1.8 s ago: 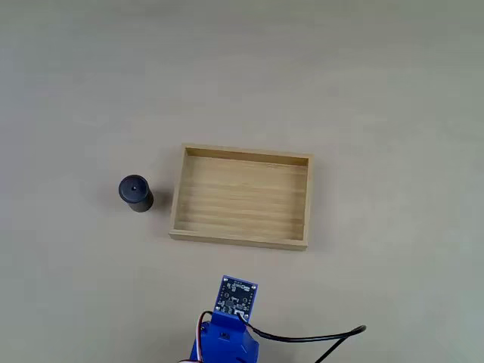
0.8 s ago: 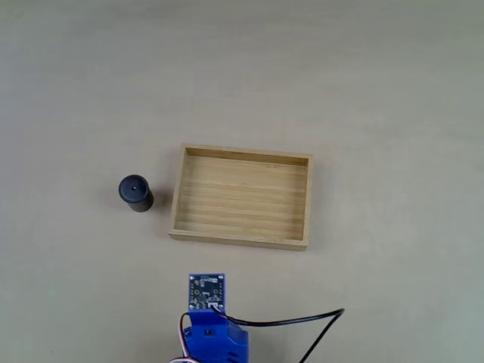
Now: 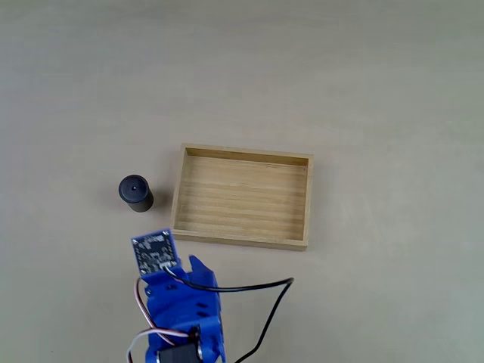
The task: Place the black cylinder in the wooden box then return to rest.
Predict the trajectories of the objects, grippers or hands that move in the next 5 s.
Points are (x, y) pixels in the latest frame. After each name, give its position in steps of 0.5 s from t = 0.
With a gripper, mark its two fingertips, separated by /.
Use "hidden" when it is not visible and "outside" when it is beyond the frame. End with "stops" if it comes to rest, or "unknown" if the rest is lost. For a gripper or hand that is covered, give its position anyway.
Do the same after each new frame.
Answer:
black cylinder: (136, 194) (136, 194) (136, 194) hidden hidden hidden hidden (136, 194) (136, 192) (139, 186) (174, 175)
blue robot gripper: (163, 263)/(191, 256) (146, 237)/(177, 228) (134, 215)/(167, 206) (129, 203)/(163, 193) (126, 196)/(161, 186) (124, 194)/(158, 184) (122, 191)/(155, 181) (121, 192)/(151, 182) (121, 191)/(150, 182) (124, 184)/(153, 175) (160, 171)/(191, 165)

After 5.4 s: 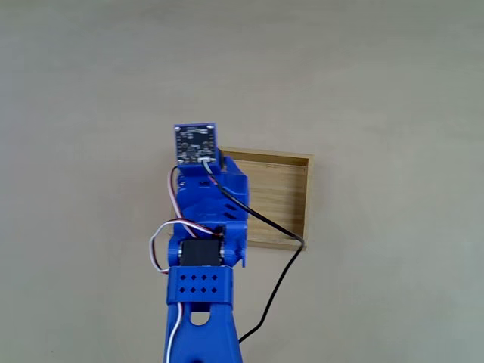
black cylinder: (209, 166) (234, 179) hidden hidden hidden hidden hidden hidden hidden (245, 194) (245, 194)
blue robot gripper: (195, 160)/(227, 157) (219, 169)/(250, 168) (226, 182)/(256, 183) (231, 186)/(262, 188) (231, 186)/(262, 188) (231, 186)/(263, 188) (231, 186)/(264, 188) (231, 186)/(266, 188) (224, 189)/(261, 191) (212, 221)/(245, 224) (215, 268)/(240, 271)

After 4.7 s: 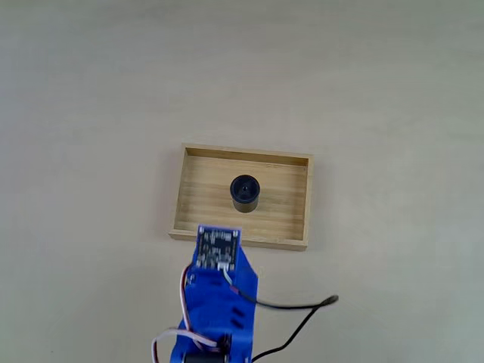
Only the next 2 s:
blue robot gripper: (209, 241)/(239, 244) (218, 286)/(241, 289) (223, 308)/(240, 311) (225, 317)/(237, 319) (226, 324)/(234, 325)

